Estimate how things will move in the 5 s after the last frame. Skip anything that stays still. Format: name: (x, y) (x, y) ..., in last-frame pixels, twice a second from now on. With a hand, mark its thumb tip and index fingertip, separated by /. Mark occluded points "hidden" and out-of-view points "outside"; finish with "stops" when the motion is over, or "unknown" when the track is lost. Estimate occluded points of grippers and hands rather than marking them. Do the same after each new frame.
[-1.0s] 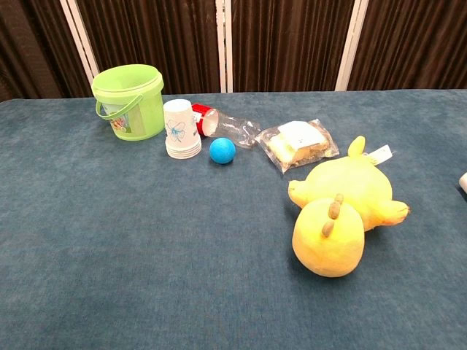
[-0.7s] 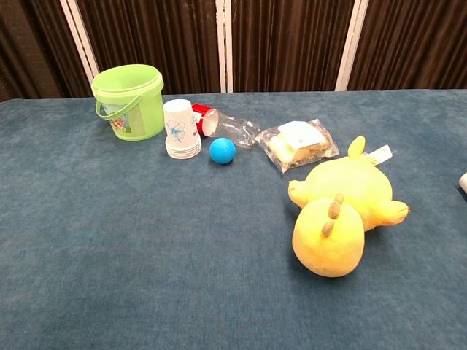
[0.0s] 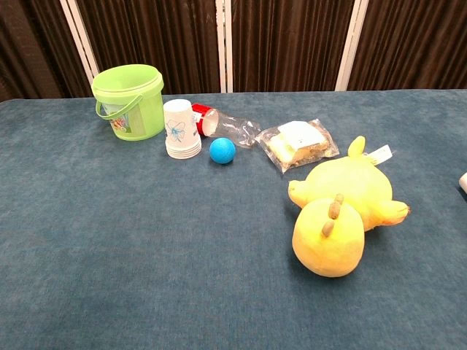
yellow plush toy: (342, 211) (342, 211) (342, 211) (342, 211) (341, 210) (337, 207) (340, 201) (343, 210) (345, 211) (344, 211) (343, 206)
five-fingered robot hand: outside outside (461, 144)/(393, 111) (393, 176)/(326, 150) (350, 210)/(285, 189) (348, 207)/(283, 191) (359, 189)/(301, 169) (367, 199)/(311, 173) (376, 222)/(317, 193) (374, 240)/(310, 208) (365, 226)/(305, 196)

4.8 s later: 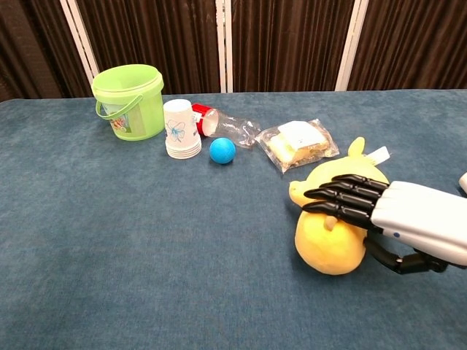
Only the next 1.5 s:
five-fingered robot hand: (366, 240)/(303, 208) (365, 204)/(309, 178) (365, 213)/(308, 184) (376, 222)/(315, 184)

